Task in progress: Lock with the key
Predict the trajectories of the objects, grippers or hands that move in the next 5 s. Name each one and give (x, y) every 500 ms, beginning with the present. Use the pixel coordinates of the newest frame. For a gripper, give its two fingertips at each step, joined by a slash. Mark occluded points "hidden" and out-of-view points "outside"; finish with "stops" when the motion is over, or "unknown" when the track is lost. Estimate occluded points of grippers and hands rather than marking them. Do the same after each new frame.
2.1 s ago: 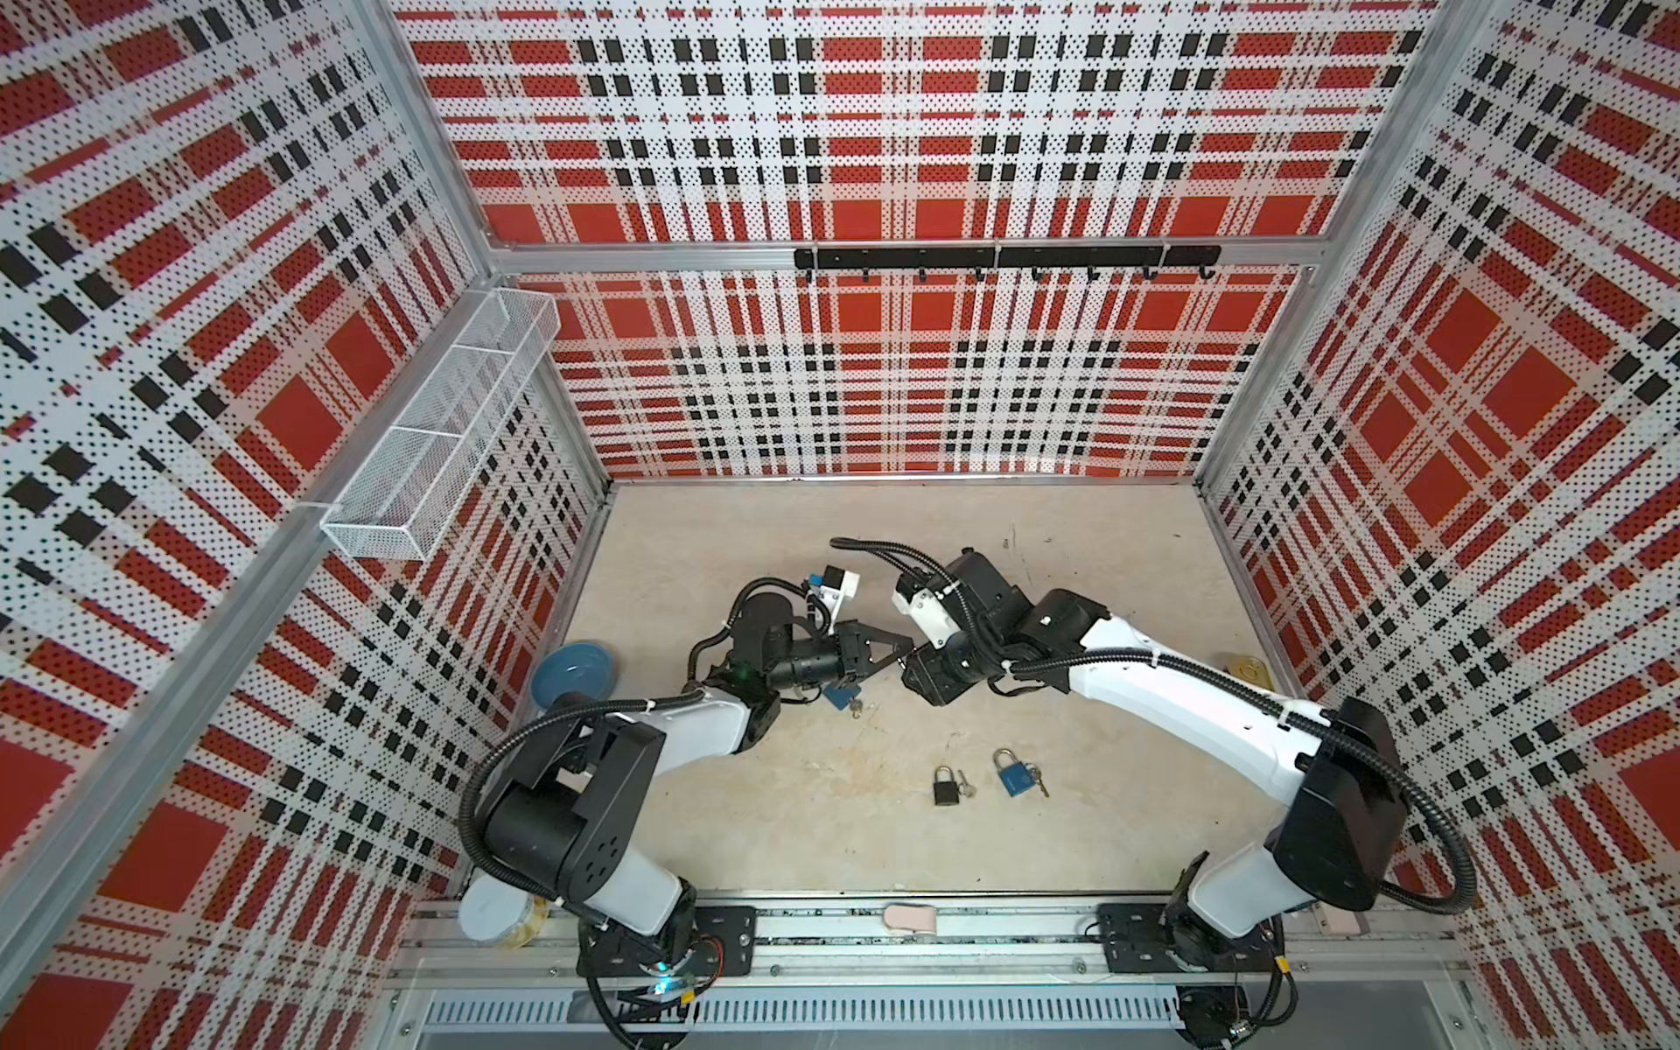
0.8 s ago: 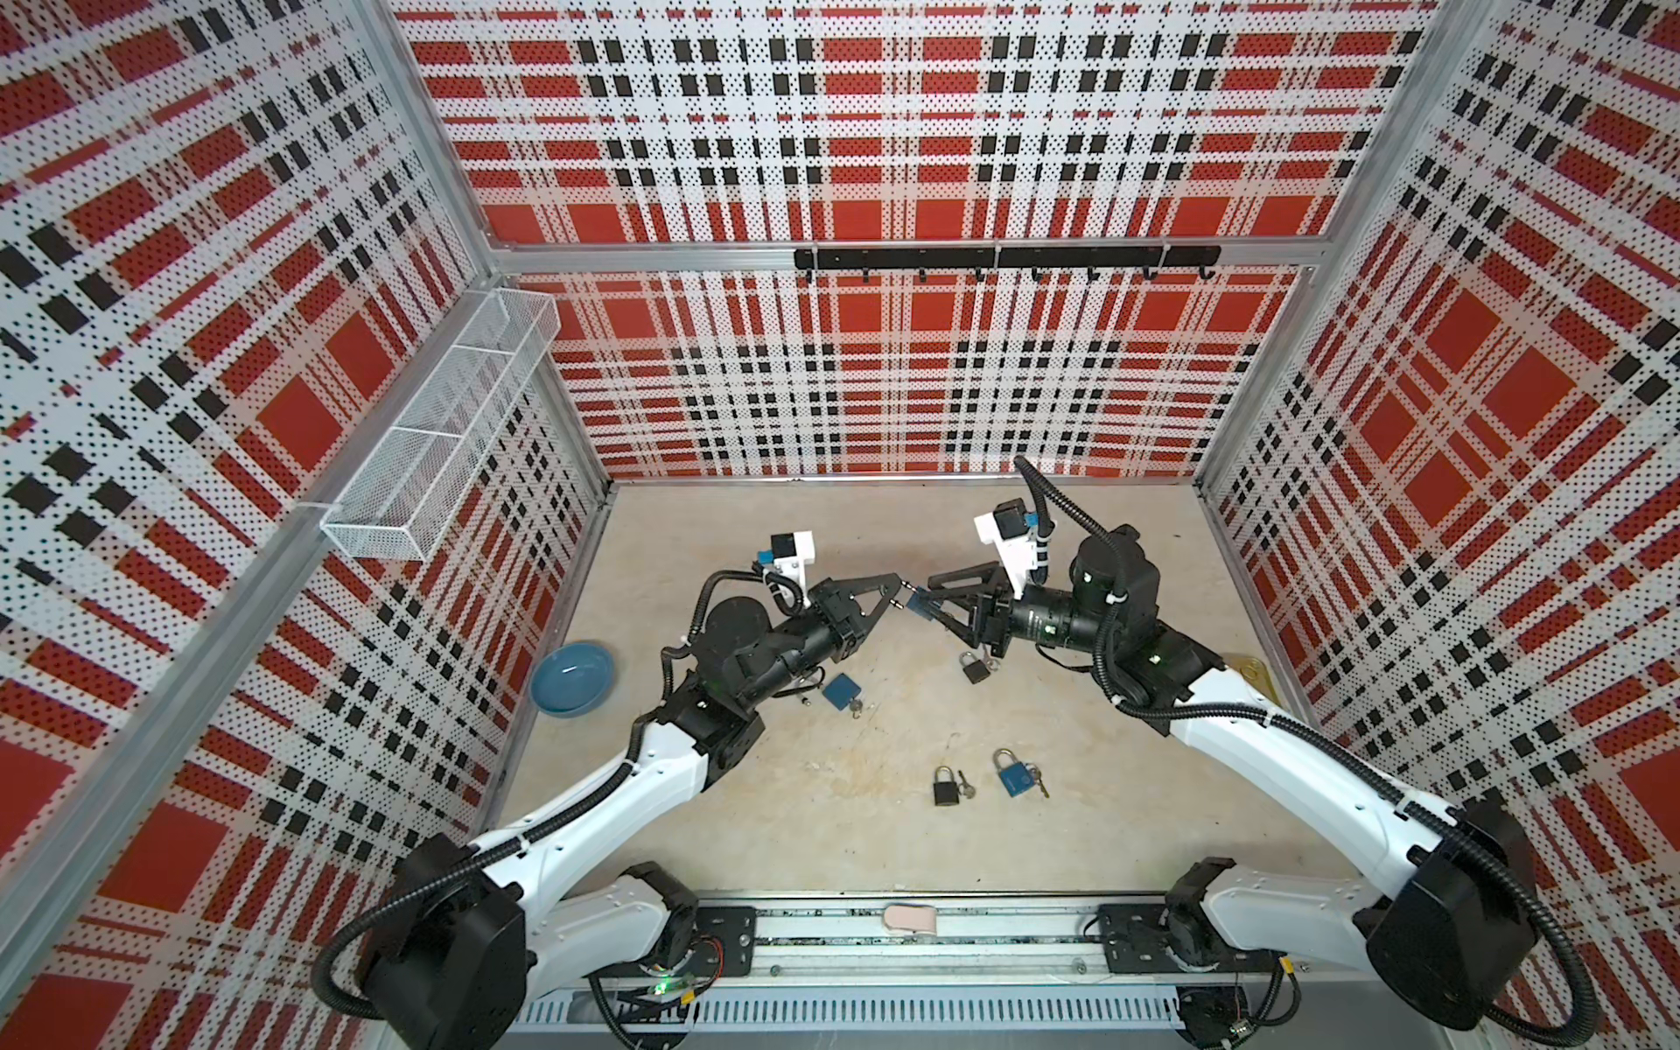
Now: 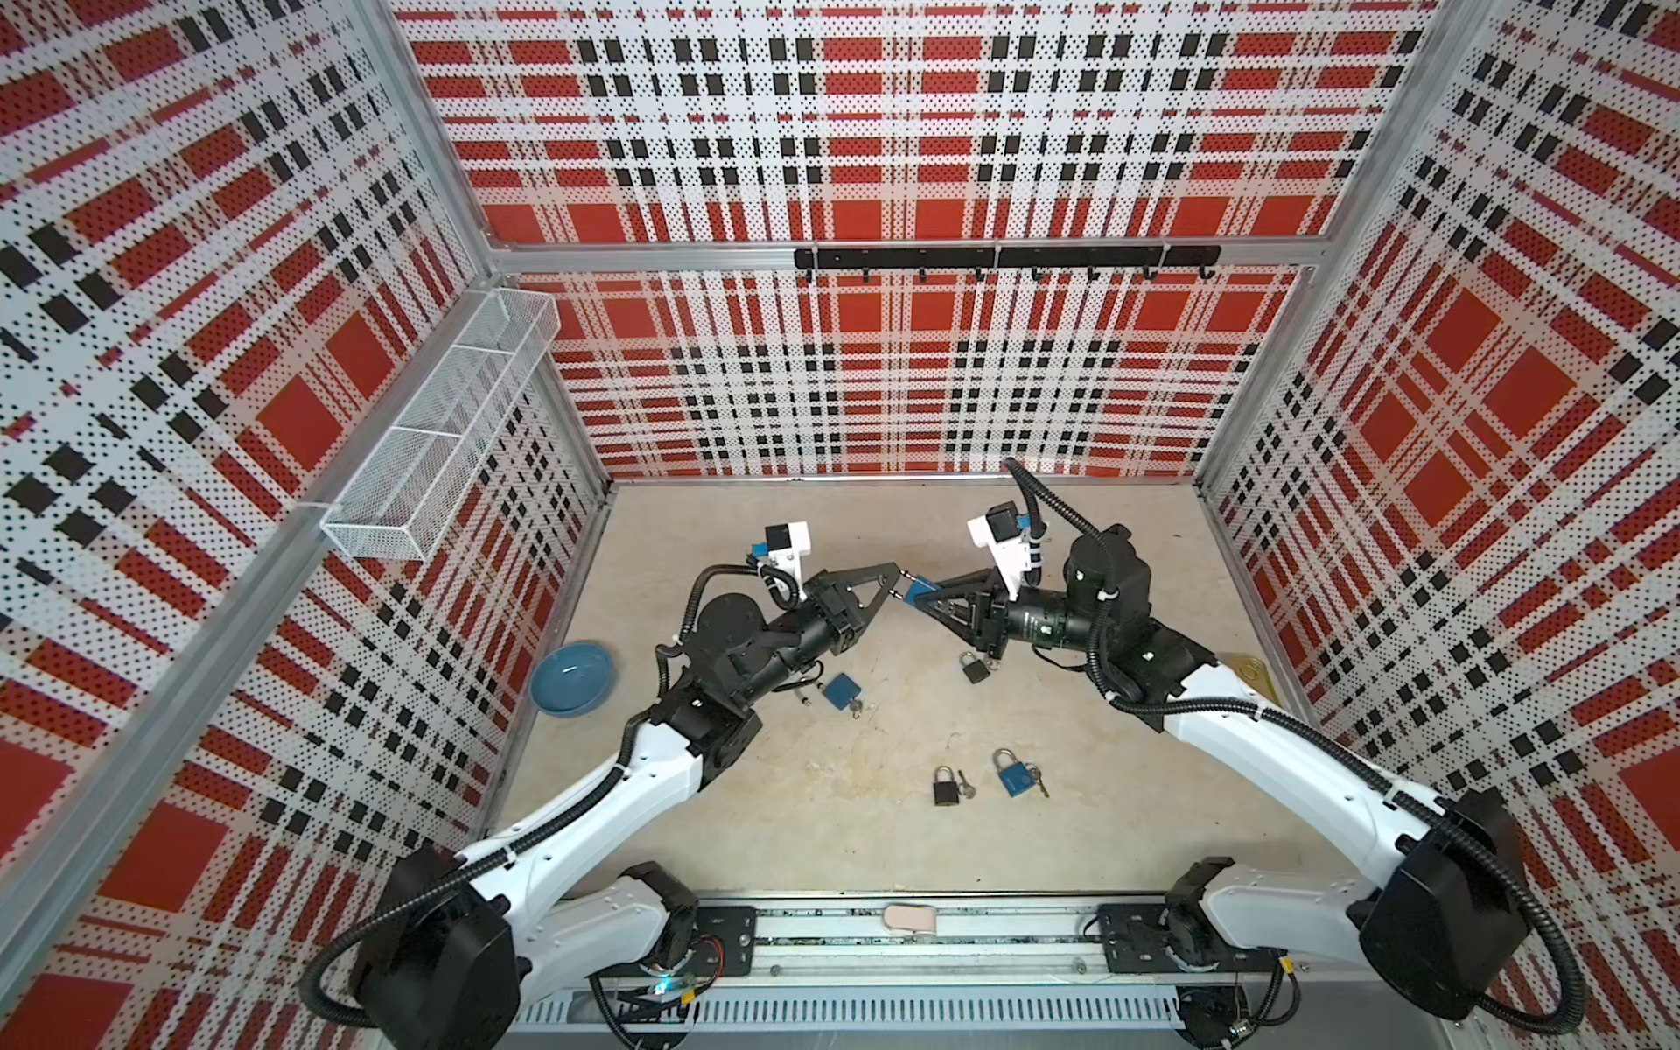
robot's left gripper: (895, 569)/(895, 568) (897, 573)/(899, 570) (895, 583)/(900, 580) (891, 602)/(895, 601) (893, 606)/(895, 605) (894, 607)/(895, 606) (897, 608)/(898, 607) (897, 605)/(898, 605) (908, 604)/(909, 604) (923, 612)/(924, 611) (898, 609)/(899, 608)
robot's right gripper: (918, 601)/(923, 594) (918, 606)/(921, 602) (926, 629)/(928, 625) stops

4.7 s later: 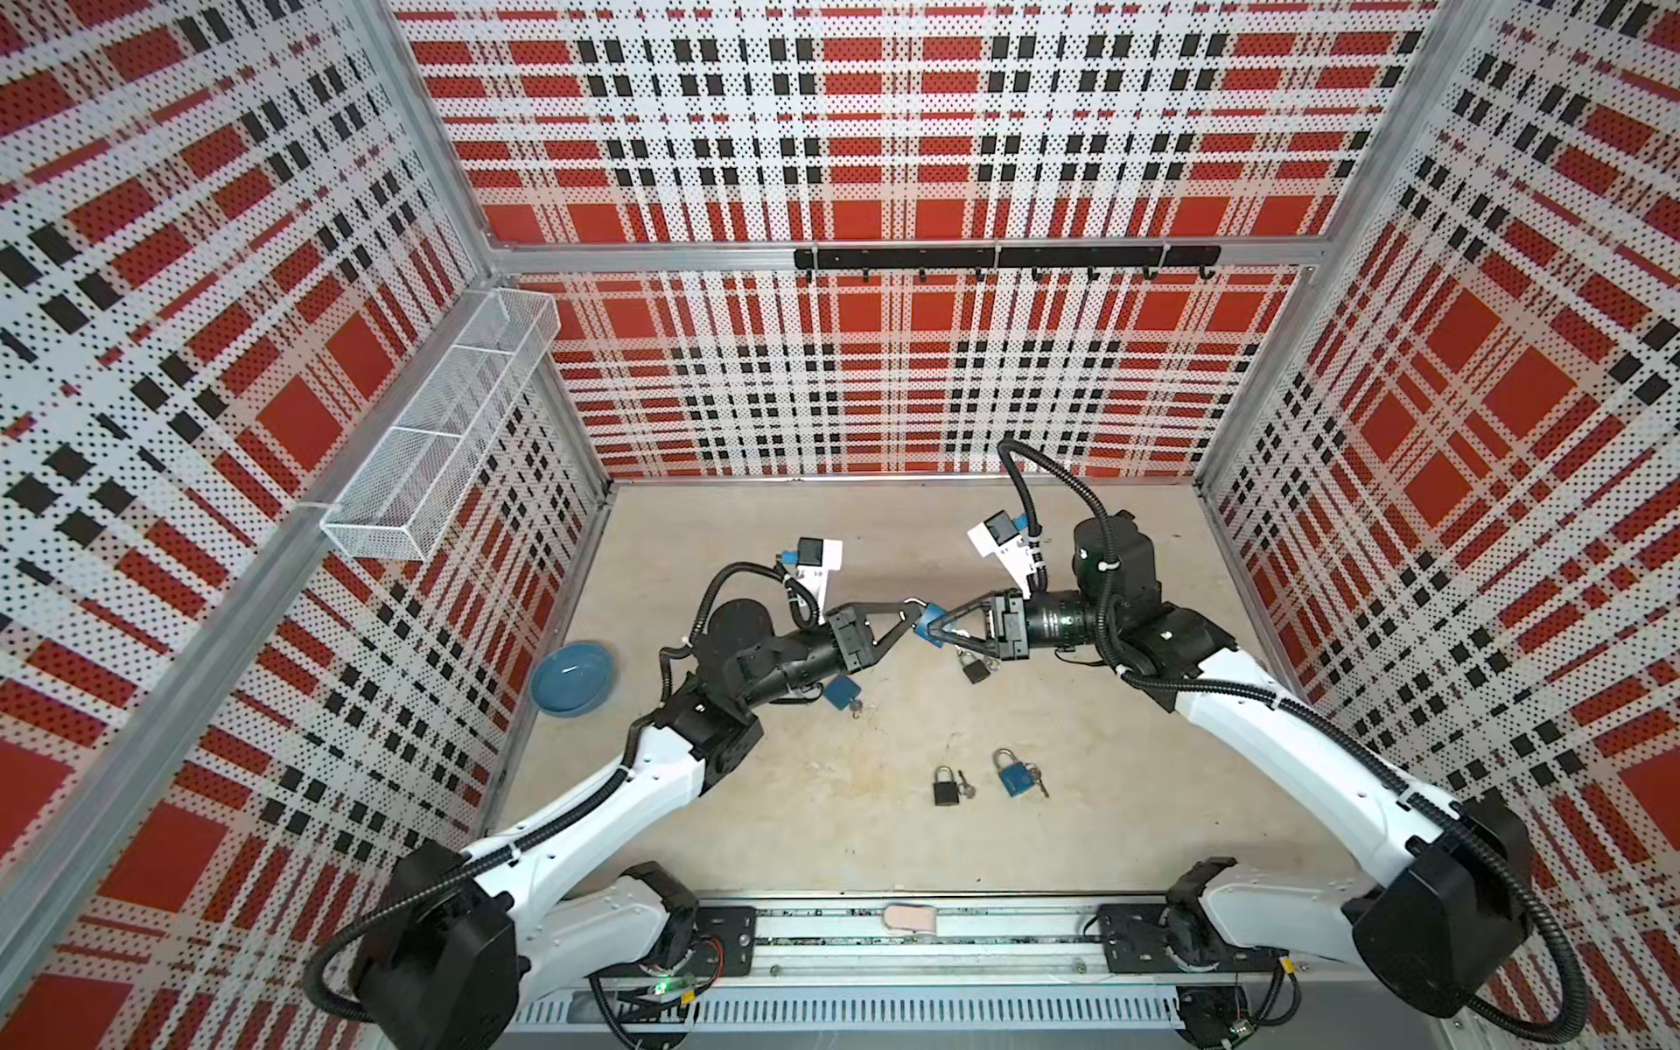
blue padlock: (927, 619) (913, 618) (900, 617) (898, 611) (896, 605) (889, 601) (908, 642) (933, 691) (921, 697) stops
small silver key: hidden hidden (927, 638) (924, 632) (923, 626) (937, 639) (969, 648) (982, 641) (969, 662) (963, 669) hidden
robot's left gripper: (919, 613)/(920, 613) (884, 599)/(885, 599) (882, 601)/(883, 601) (882, 596)/(882, 596) (884, 593)/(885, 593) (857, 576)/(857, 575) (909, 646)/(911, 645) (929, 676)/(931, 675) (916, 688)/(919, 688) (900, 685)/(915, 684) (877, 647)/(895, 645)
robot's right gripper: (928, 632)/(929, 631) (931, 633)/(934, 626) (928, 629)/(930, 625) (925, 630)/(927, 627) (925, 631)/(925, 631) (944, 663)/(944, 663) (990, 649)/(990, 649) (990, 651)/(990, 651) (976, 671)/(977, 671) (968, 678)/(969, 678) (954, 696)/(954, 696)

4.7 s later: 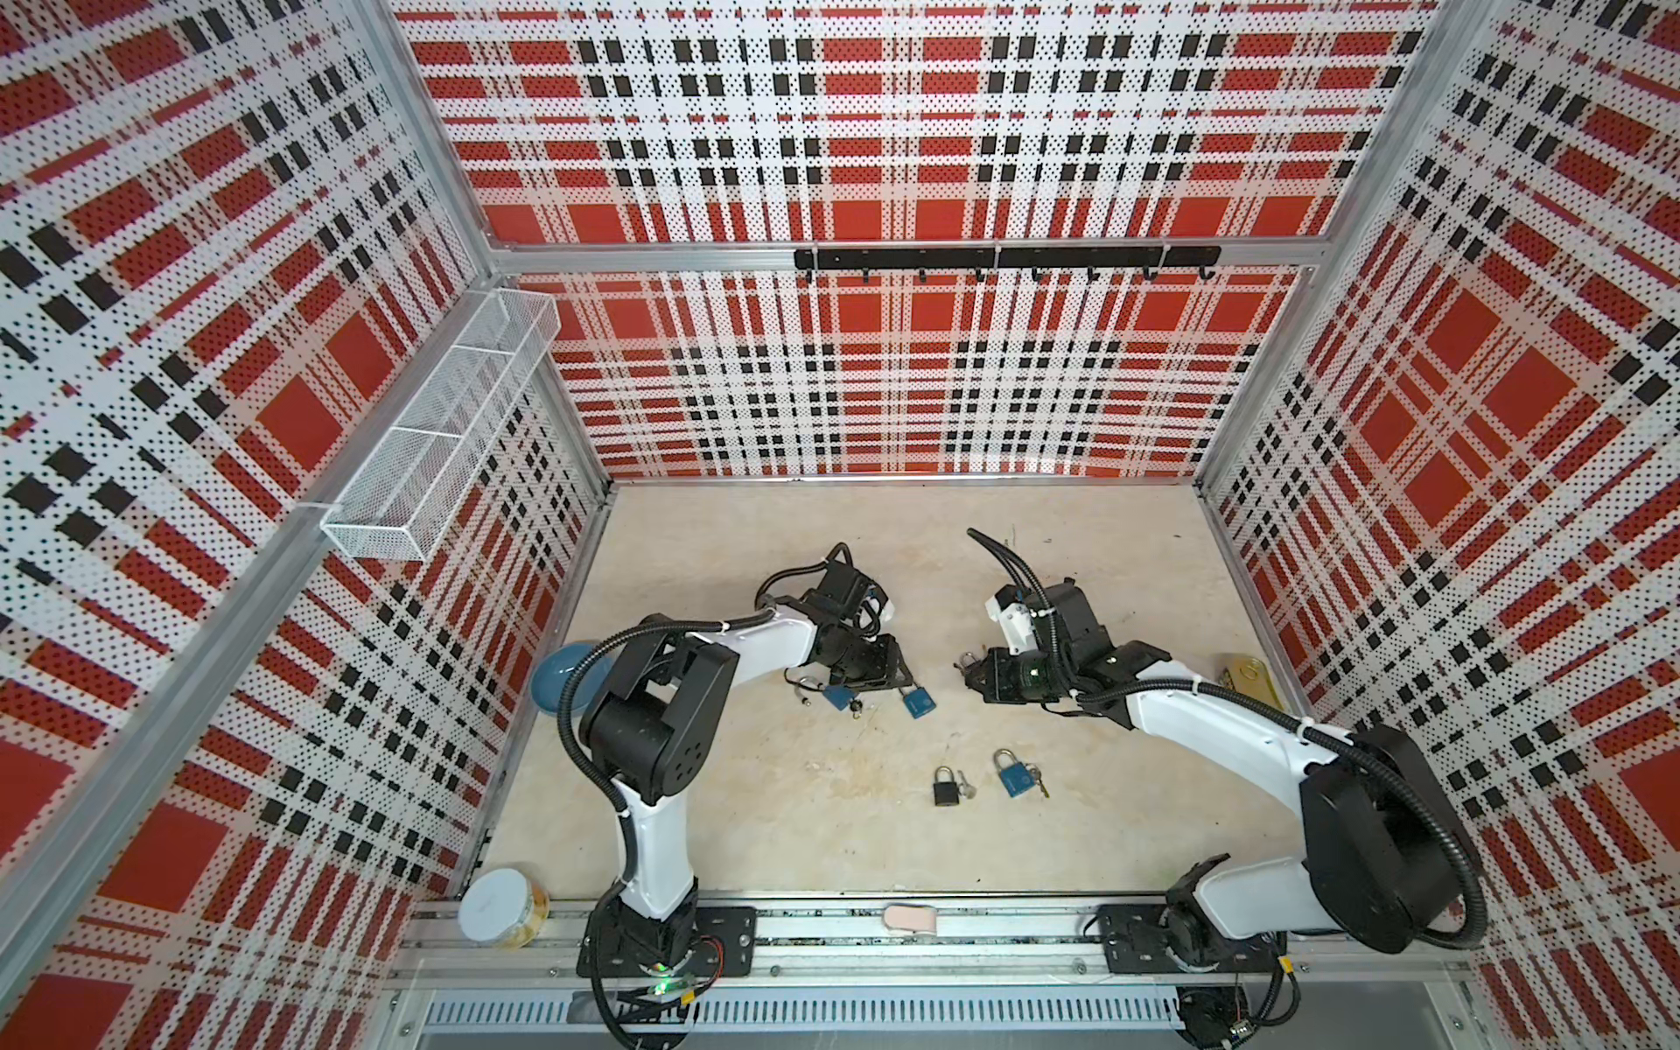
robot's left gripper: (893, 682)/(910, 681) (859, 617)/(879, 613) (830, 625)/(849, 619) (822, 626)/(841, 620) (811, 626)/(830, 619) (744, 637)/(762, 625) (707, 657)/(727, 639) (706, 662)/(725, 643) (706, 663)/(725, 644) (708, 667)/(726, 649) (726, 673)/(744, 655)
robot's right gripper: (967, 680)/(967, 680) (946, 701)/(946, 701) (935, 681)/(935, 681) (934, 686)/(939, 686) (939, 681)/(952, 681) (880, 662)/(899, 653) (835, 692)/(856, 674) stops

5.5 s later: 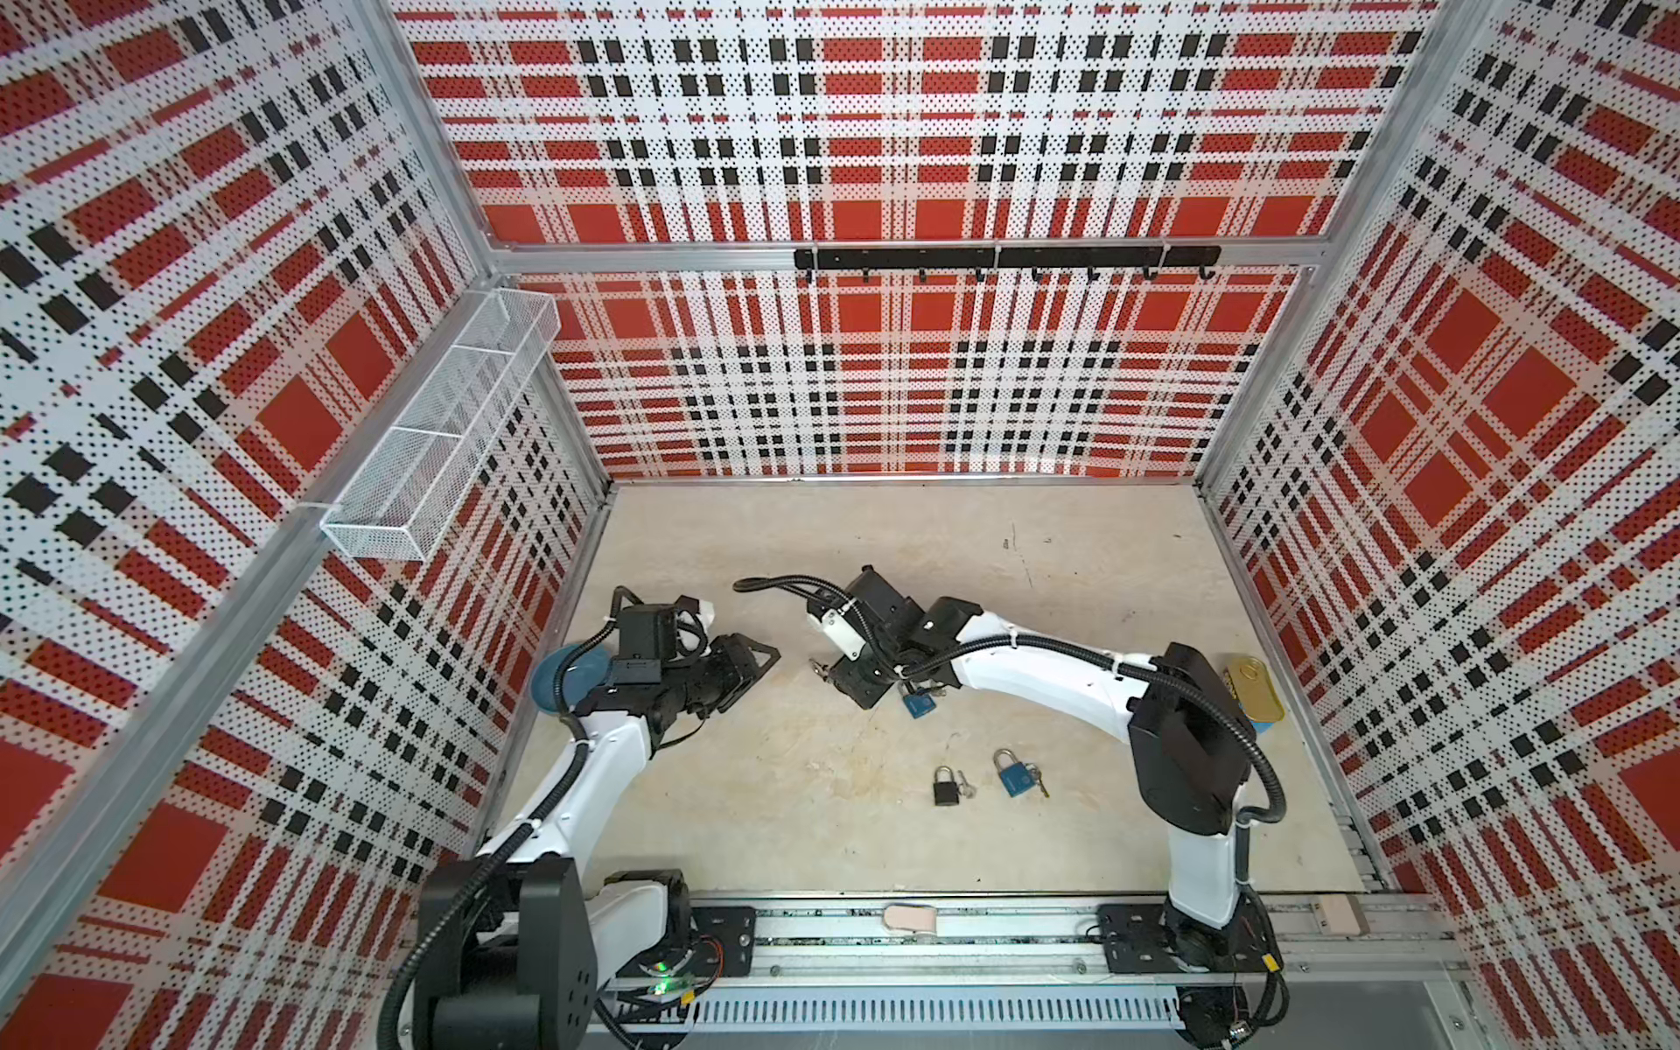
blue padlock with open shackle: (840, 677) (845, 675) (853, 677) (870, 648) (874, 638) stops
robot's left gripper: (760, 672)/(778, 655) (787, 661)/(803, 644) (802, 657)/(816, 639) (825, 645)/(834, 632) (839, 626)/(840, 618) (843, 629)/(851, 624) (834, 650)/(846, 644) (845, 641)/(858, 635) (854, 635)/(866, 628) (853, 627)/(863, 621) (826, 615)/(835, 608)
robot's right gripper: (838, 684)/(857, 664) (847, 682)/(865, 662) (854, 684)/(873, 666) (872, 654)/(891, 641) stops

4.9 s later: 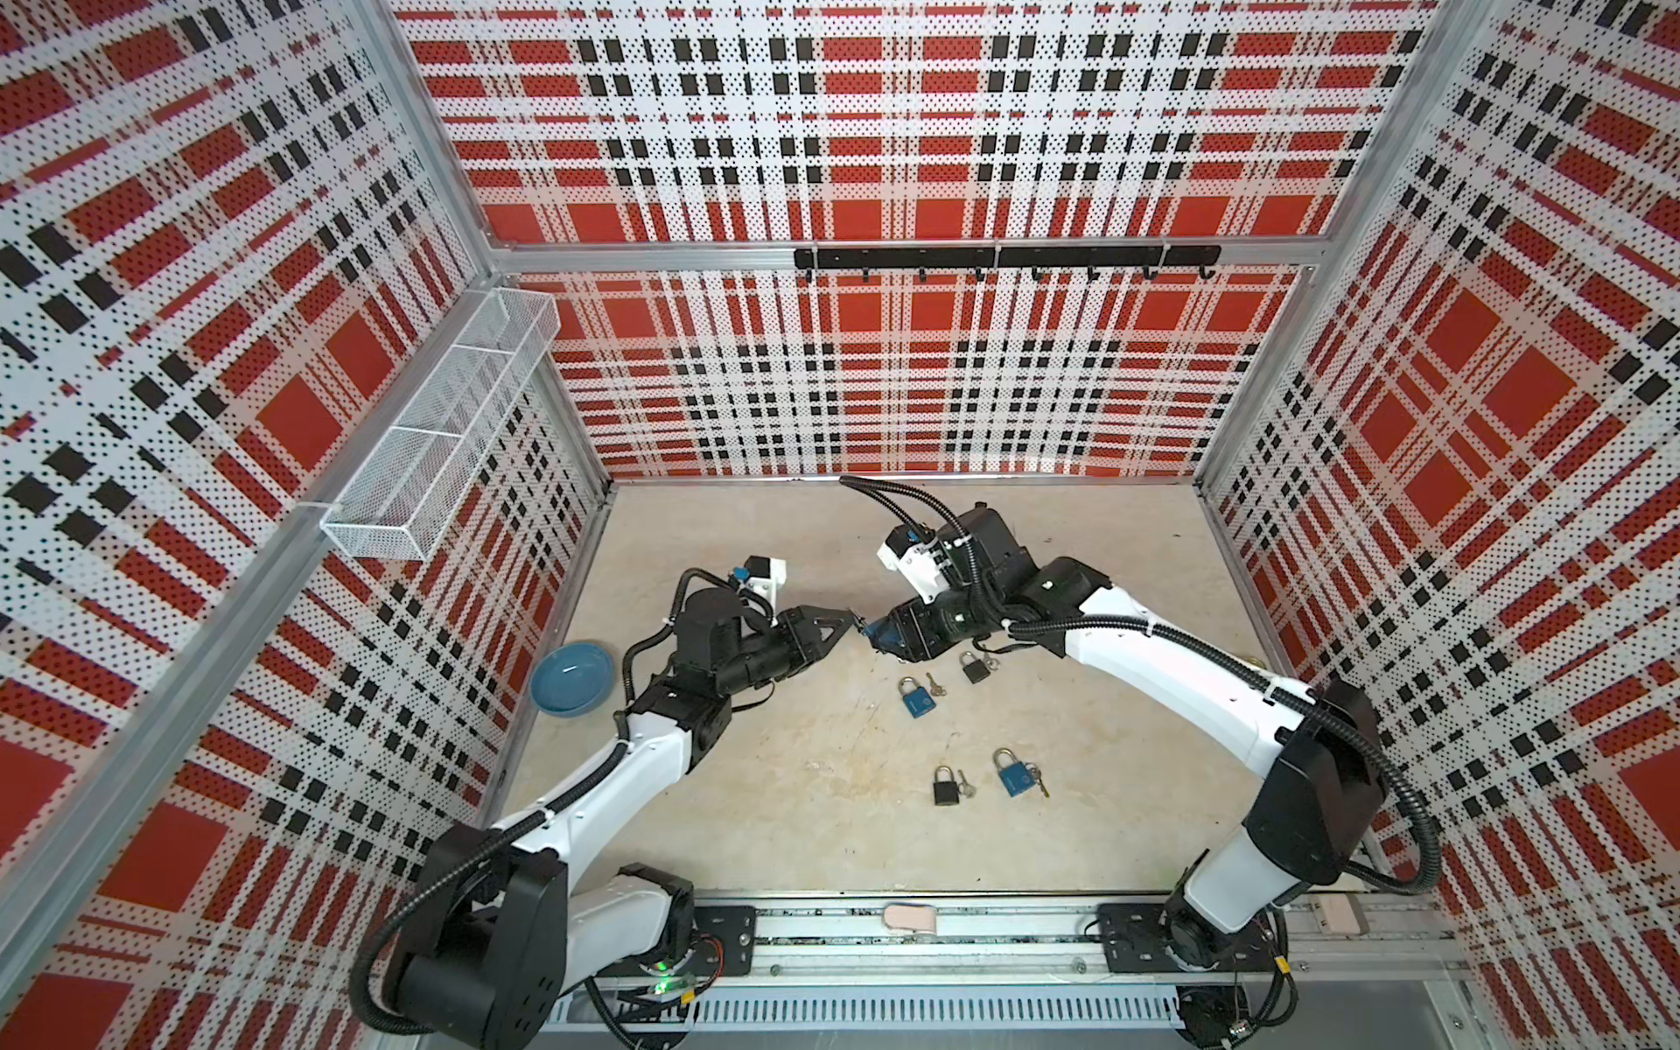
robot's left gripper: (841, 623)/(850, 616) (838, 609)/(849, 601) (844, 615)/(854, 608) (851, 614)/(861, 607) (849, 620)/(857, 614) (843, 627)/(850, 621) (843, 633)/(849, 627) (846, 638)/(849, 634) (846, 634)/(847, 633) (849, 619)/(850, 618) (852, 589)/(853, 588)

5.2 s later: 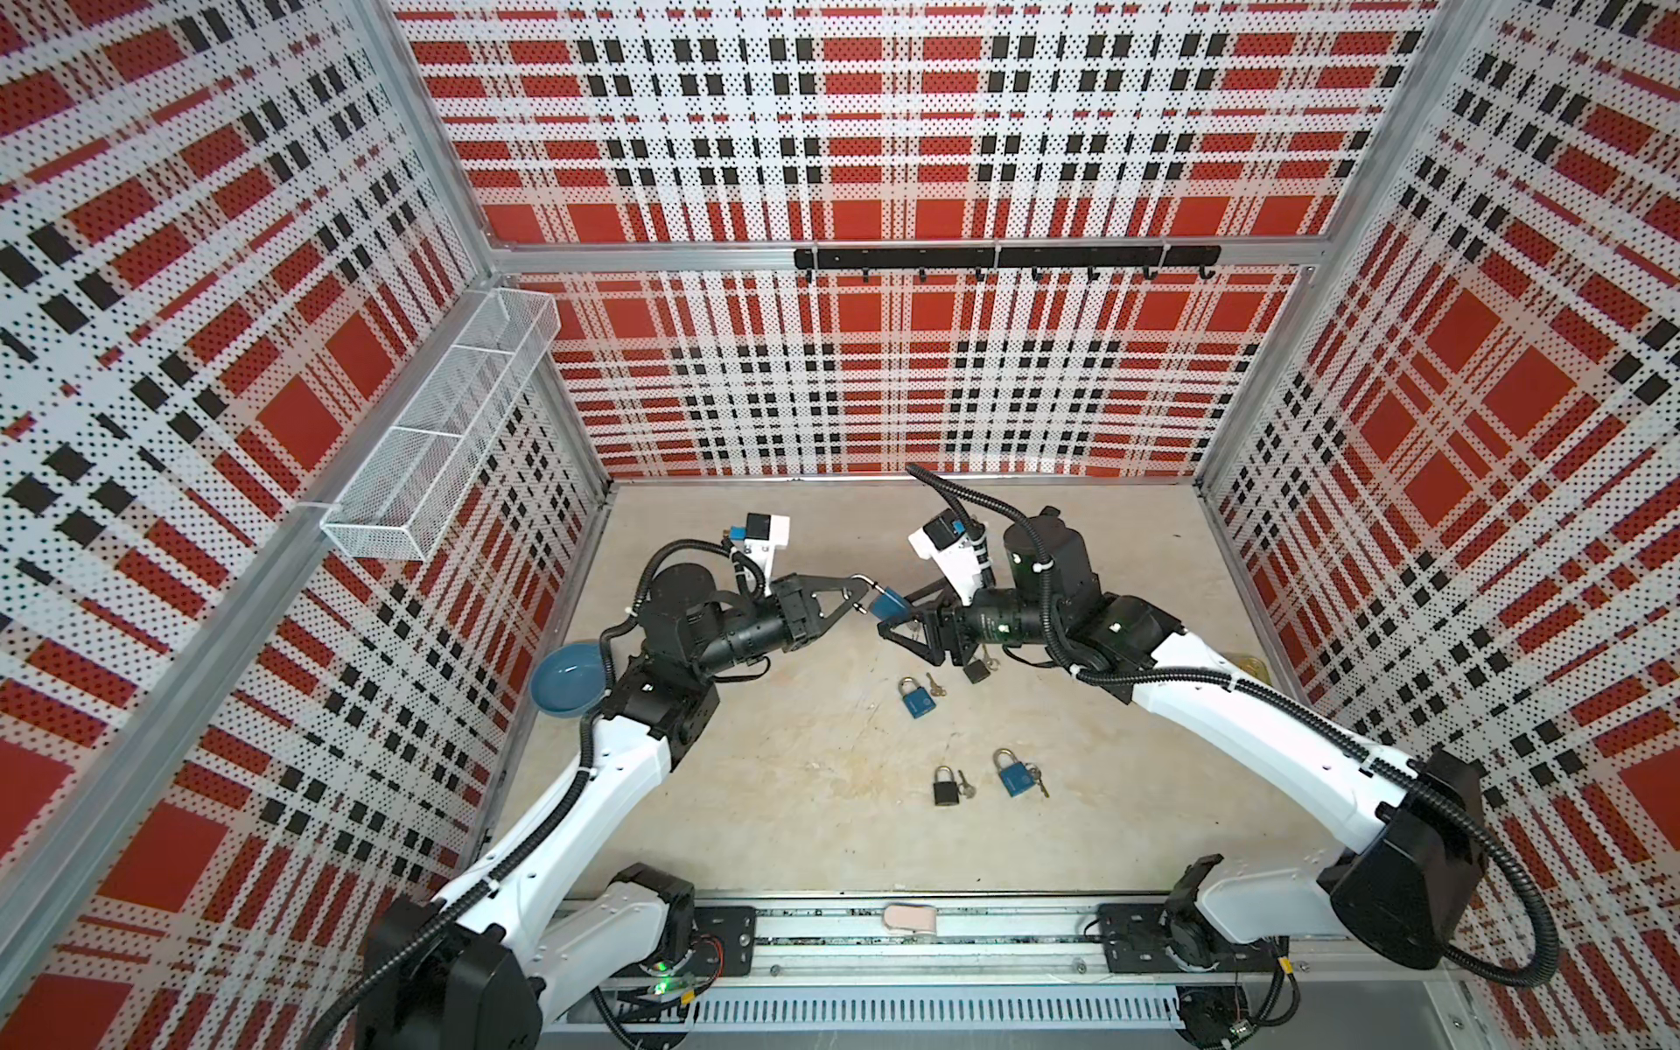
blue padlock with open shackle: (885, 604) (885, 608) (887, 611) (894, 639) (899, 655) (900, 653) (900, 651) (902, 649) (905, 648) stops
robot's left gripper: (862, 586)/(863, 585) (866, 587)/(868, 586) (866, 588)/(868, 587) (862, 590)/(876, 589) (864, 602)/(874, 603) (870, 624)/(876, 625) (873, 624)/(876, 625) (874, 628)/(875, 628) (880, 631)/(881, 631) (886, 630)/(887, 630) (895, 630)/(896, 630)
robot's right gripper: (881, 629)/(900, 607) (884, 615)/(891, 607) (885, 619)/(889, 613) (901, 648)/(905, 643) (905, 667)/(907, 663) (906, 660)/(908, 656) (907, 657)/(909, 654) stops

